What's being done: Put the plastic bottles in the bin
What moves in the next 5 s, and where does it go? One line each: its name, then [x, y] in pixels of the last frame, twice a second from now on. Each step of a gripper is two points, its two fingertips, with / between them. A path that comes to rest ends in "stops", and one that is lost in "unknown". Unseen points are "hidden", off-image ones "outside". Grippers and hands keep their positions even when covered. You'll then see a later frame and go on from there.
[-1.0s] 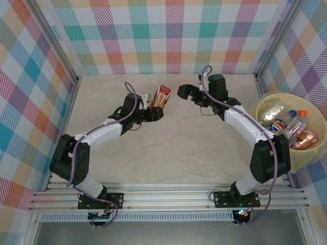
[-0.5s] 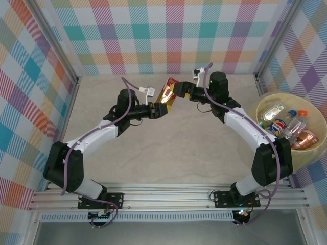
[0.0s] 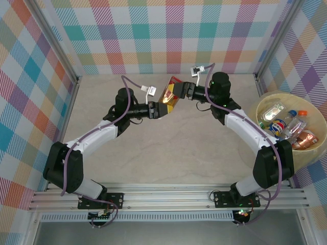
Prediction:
amber bottle with red and gold label: [169, 95] [170, 95] [186, 87] [227, 81] [266, 90] [278, 107] [280, 115] [282, 118] stops
robot's left gripper: [169, 108]/[172, 109] [170, 107]/[173, 108] [166, 105]/[174, 106] [146, 103]/[161, 99] [150, 104]/[164, 100] [155, 104]/[168, 98] [158, 102]/[172, 97] [158, 103]/[172, 98] [159, 105]/[173, 100] [155, 104]/[170, 99] [119, 102]/[138, 95]
robot's right gripper: [169, 87]/[175, 87] [169, 88]/[174, 87] [179, 81]/[188, 82] [221, 65]/[235, 65] [270, 80]/[286, 86] [275, 96]/[289, 102] [272, 103]/[290, 112] [275, 103]/[296, 114] [271, 102]/[292, 113] [258, 91]/[280, 100] [209, 86]/[227, 85]

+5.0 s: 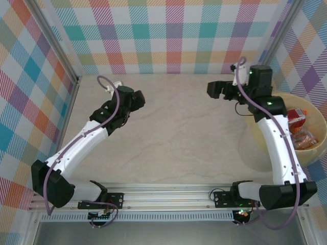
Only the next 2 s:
robot's left gripper: [119, 103]/[137, 95] [81, 121]/[100, 111] [94, 121]/[112, 117] [98, 123]/[116, 120] [99, 123]/[116, 120]
robot's right gripper: [209, 86]/[226, 85] [198, 109]/[214, 106] [205, 111]/[221, 109] [212, 118]/[228, 118] [213, 124]/[229, 123]

